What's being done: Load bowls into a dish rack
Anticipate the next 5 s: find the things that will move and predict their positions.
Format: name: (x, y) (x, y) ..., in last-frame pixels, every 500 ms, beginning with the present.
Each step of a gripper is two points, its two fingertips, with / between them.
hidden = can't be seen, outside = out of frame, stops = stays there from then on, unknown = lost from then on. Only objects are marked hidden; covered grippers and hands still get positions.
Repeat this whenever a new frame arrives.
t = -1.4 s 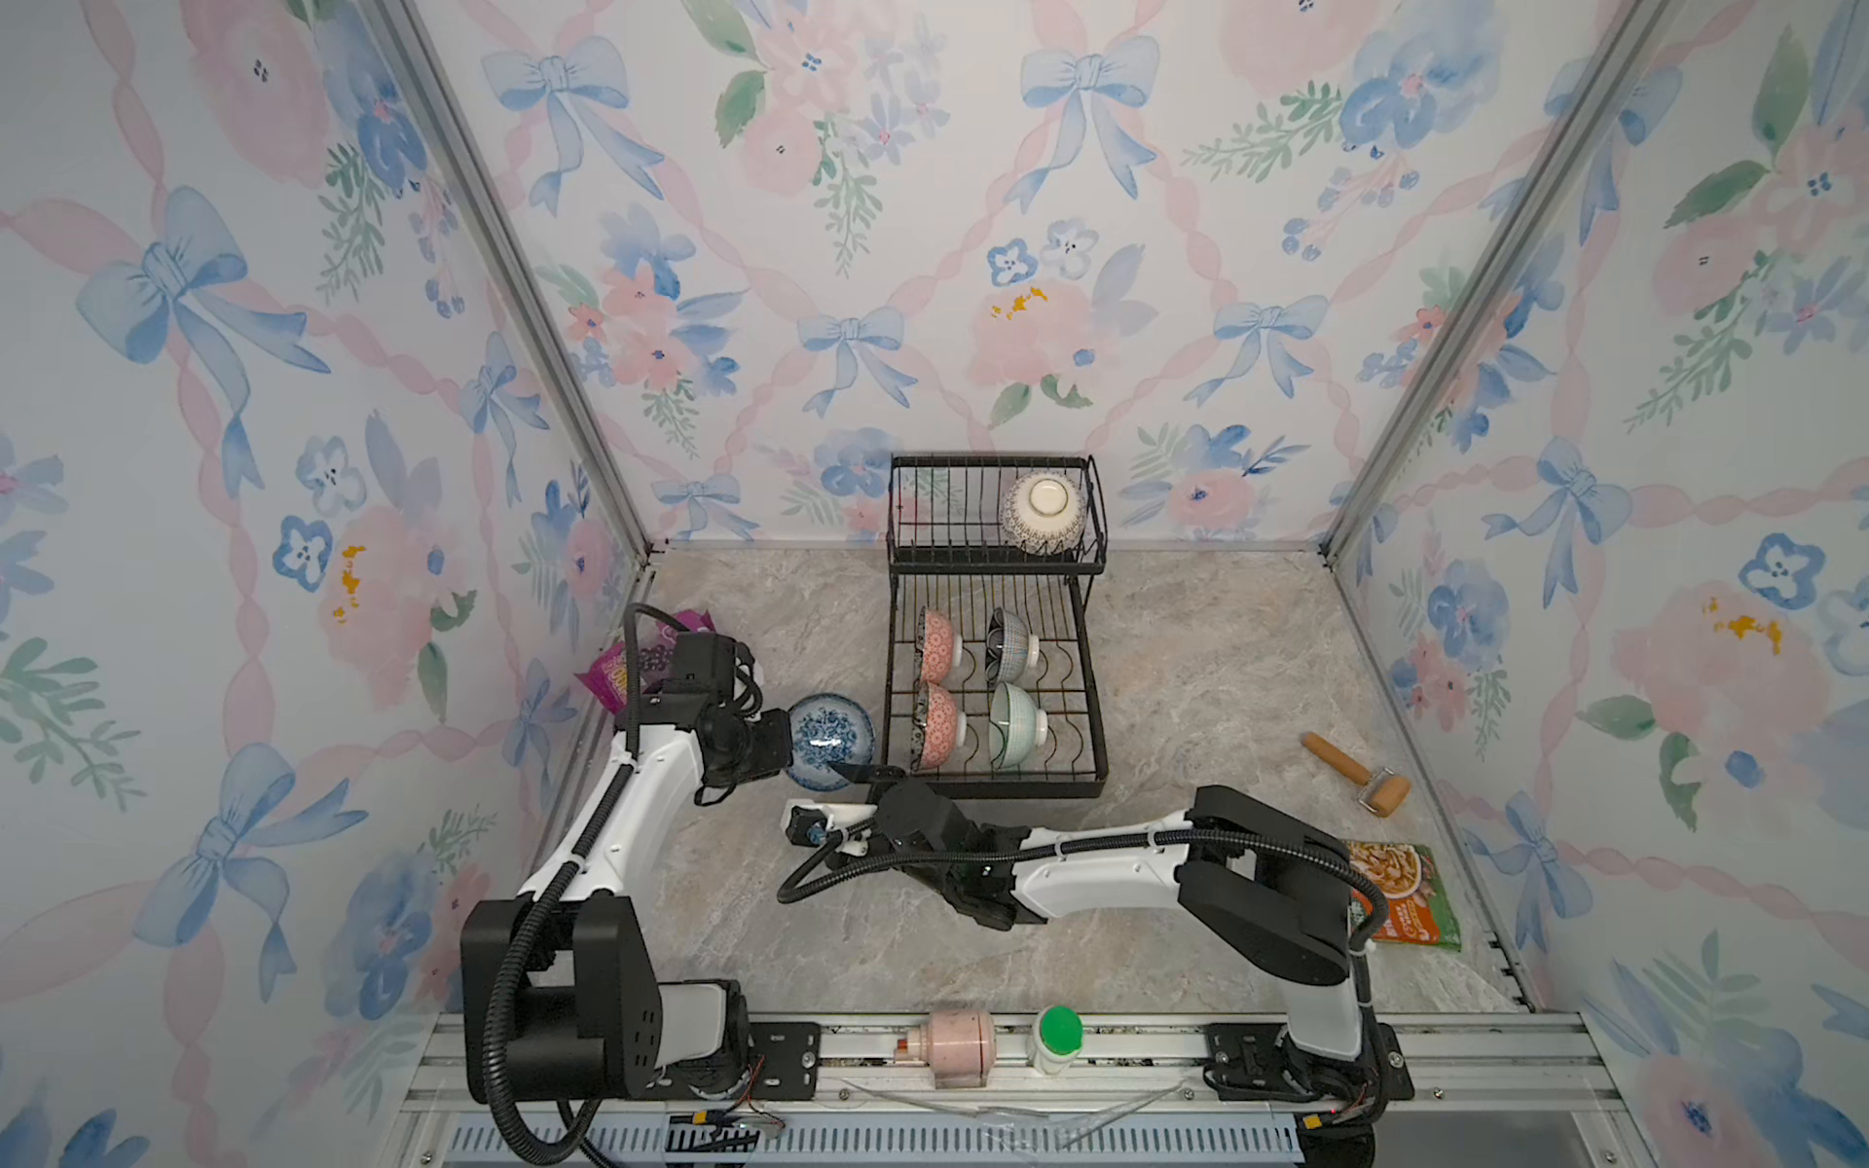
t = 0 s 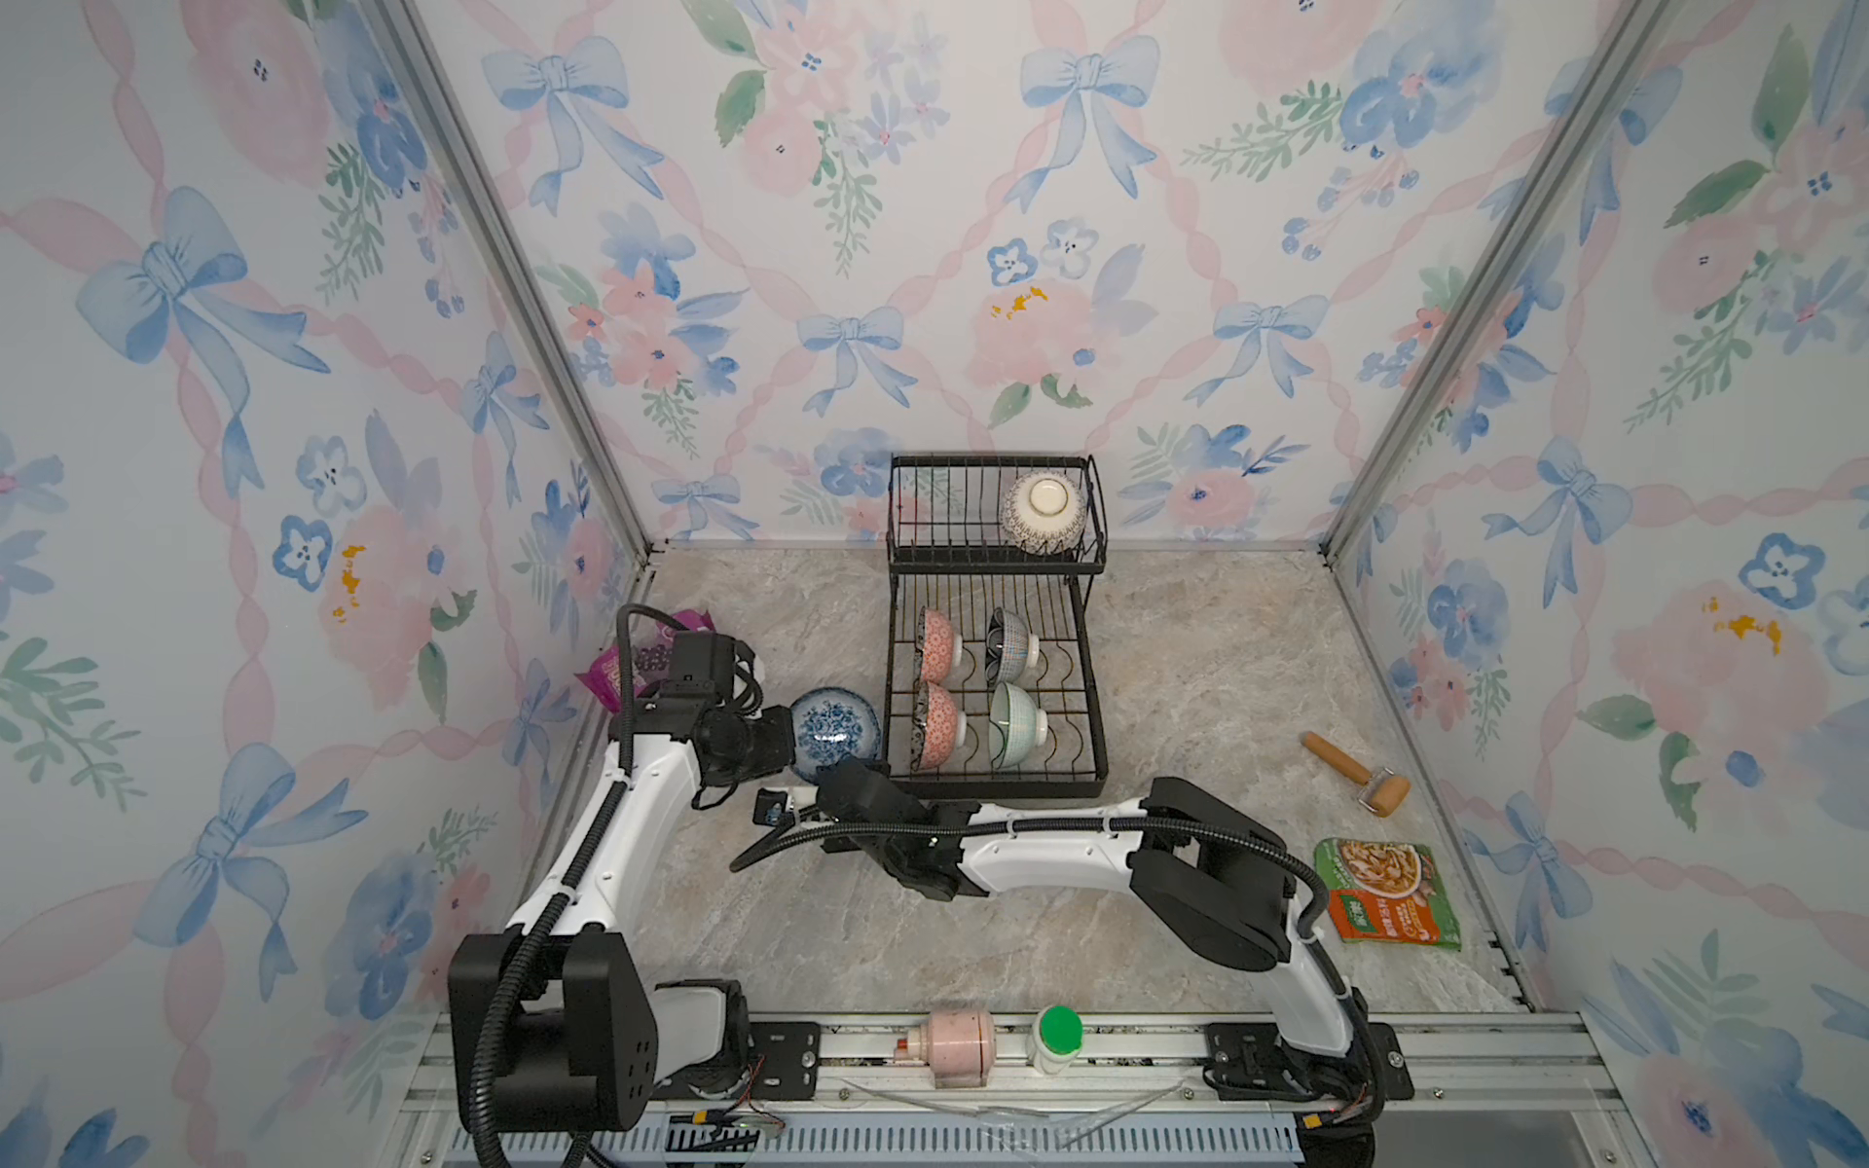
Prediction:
blue and white patterned bowl: (832, 733) (837, 708) (842, 682) (847, 657) (923, 530) (917, 464) (911, 456) (916, 479) (920, 498) stops
robot's left gripper: (786, 754)/(790, 752) (788, 751)/(791, 750) (725, 697)/(789, 671) (665, 663)/(739, 637) (747, 629)/(811, 631) (809, 611)/(870, 625) stops
robot's right gripper: (819, 779)/(822, 766) (819, 777)/(820, 771) (821, 790)/(822, 784) (828, 683)/(832, 678) (913, 535)/(917, 534) (927, 443)/(929, 444) (905, 438)/(906, 439) (918, 451)/(919, 453) (919, 471)/(920, 474) (924, 478)/(925, 481) (927, 477)/(932, 483)

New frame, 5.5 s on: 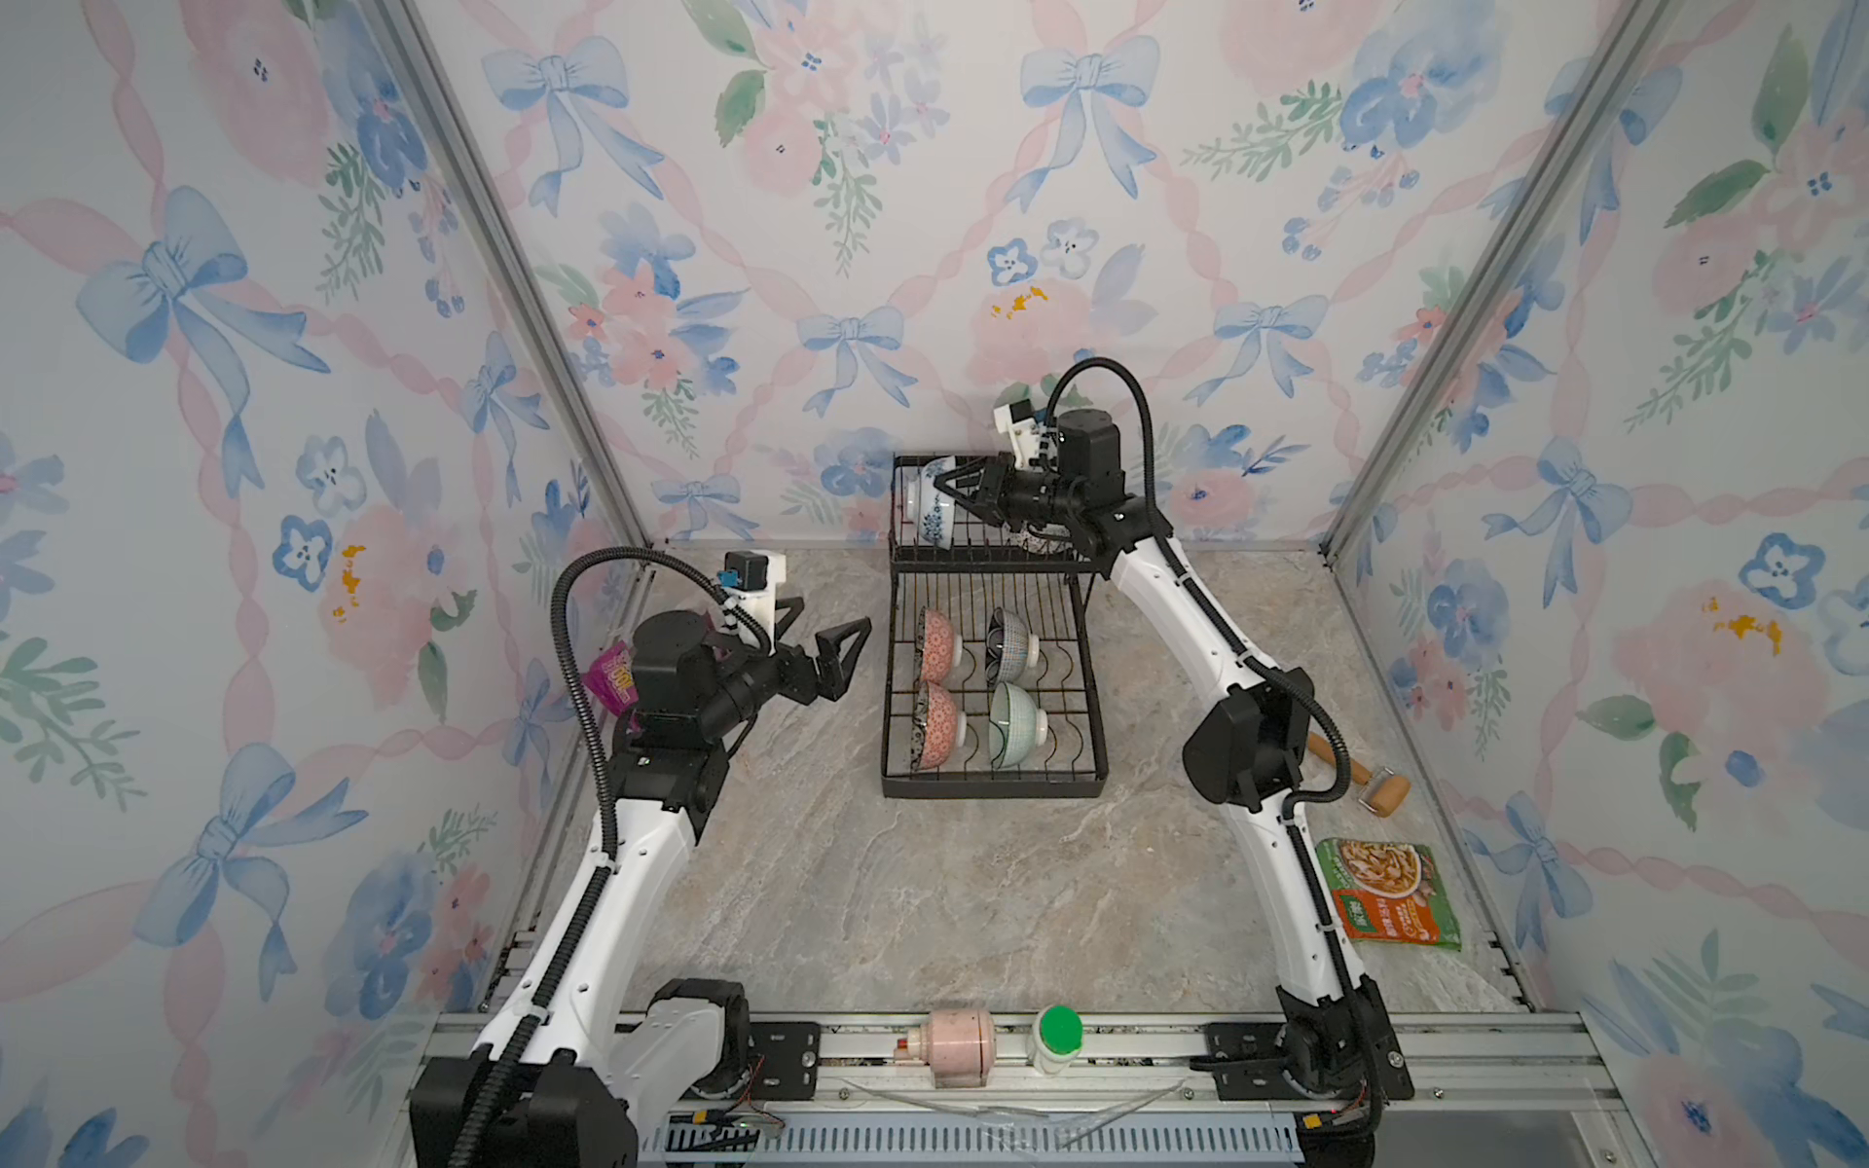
robot's right gripper: (938, 479)/(944, 486) (955, 480)/(965, 487) (962, 483)/(975, 489) (925, 482)/(943, 486) (906, 515)/(926, 510) (905, 519)/(924, 513) (906, 525)/(916, 522) (909, 506)/(911, 505) (915, 487)/(917, 487) (929, 477)/(931, 478) (959, 458)/(960, 459)

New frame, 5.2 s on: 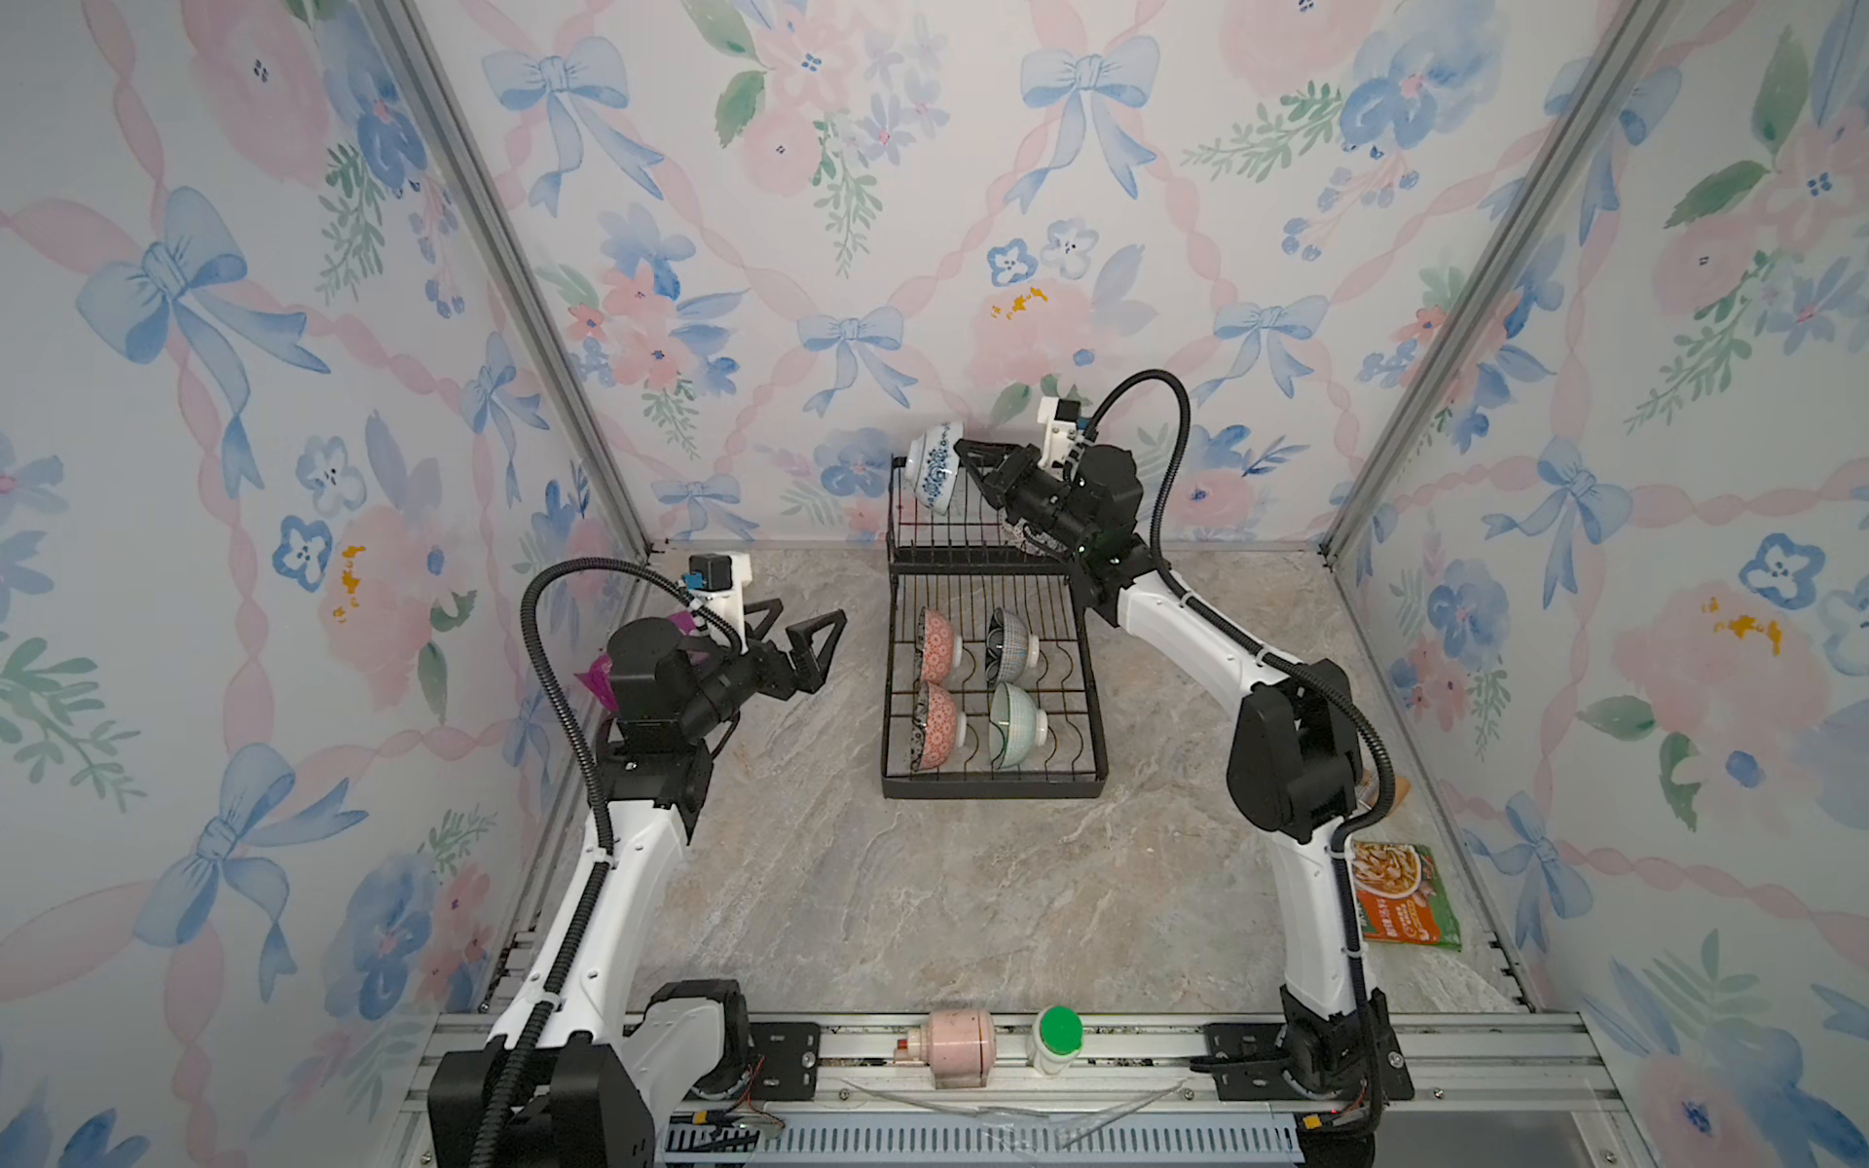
blue and white patterned bowl: (934, 464) (917, 485) (914, 493) (916, 499) (919, 504) (925, 505) (929, 505) (937, 503) (952, 500) stops
robot's right gripper: (956, 443)/(957, 444) (935, 460)/(936, 461) (934, 467)/(935, 469) (934, 473)/(935, 475) (929, 474)/(930, 476) (936, 481)/(938, 483) (948, 482)/(950, 484) (960, 497)/(966, 501) (983, 510)/(992, 515) (996, 512)/(1010, 517) (999, 507)/(1015, 511)

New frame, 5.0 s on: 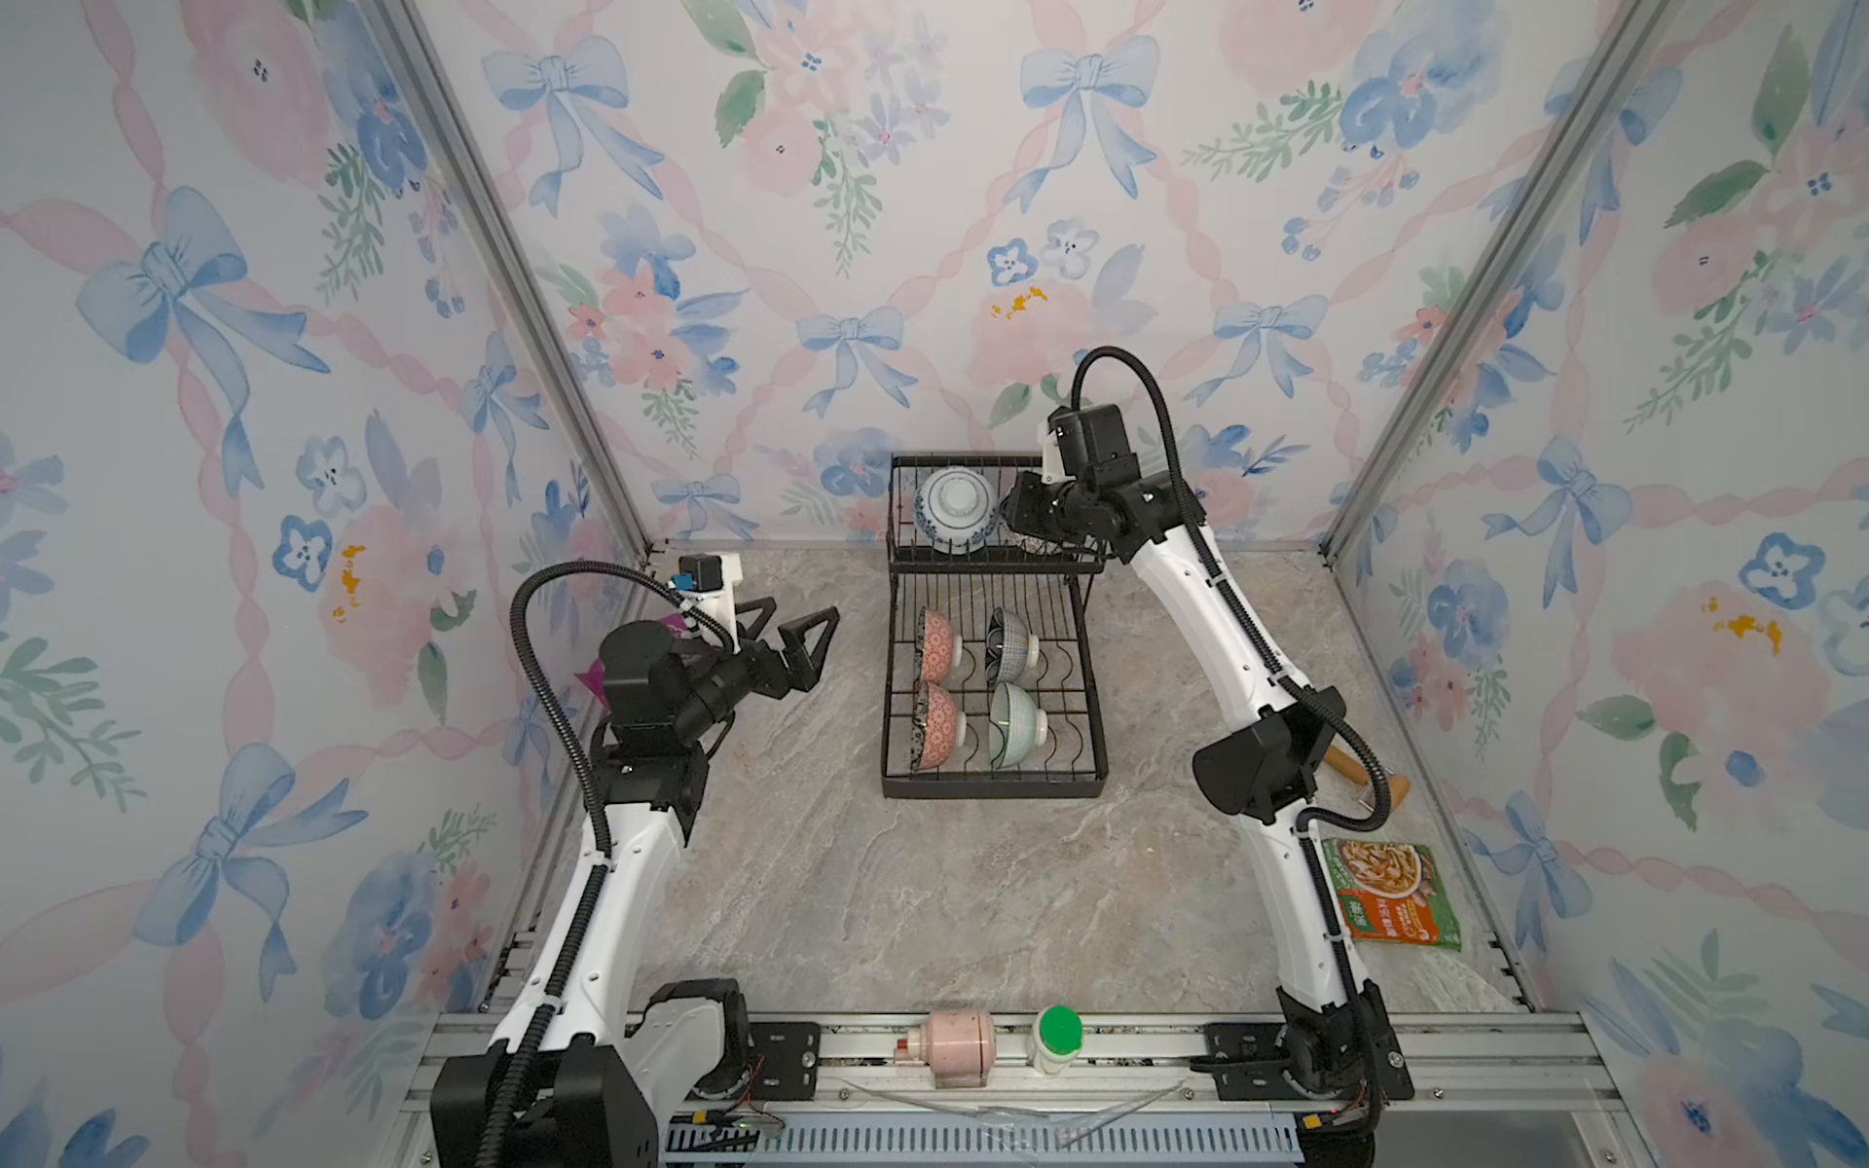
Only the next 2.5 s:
robot's left gripper: (775, 604)/(835, 615) (775, 604)/(835, 615) (772, 604)/(833, 614) (726, 639)/(800, 629) (707, 752)/(781, 742) (725, 714)/(798, 712)
robot's right gripper: (999, 507)/(1015, 511) (975, 511)/(992, 514) (969, 481)/(995, 482) (1179, 563)/(1248, 575) (1186, 738)/(1257, 739) (1203, 701)/(1274, 705)

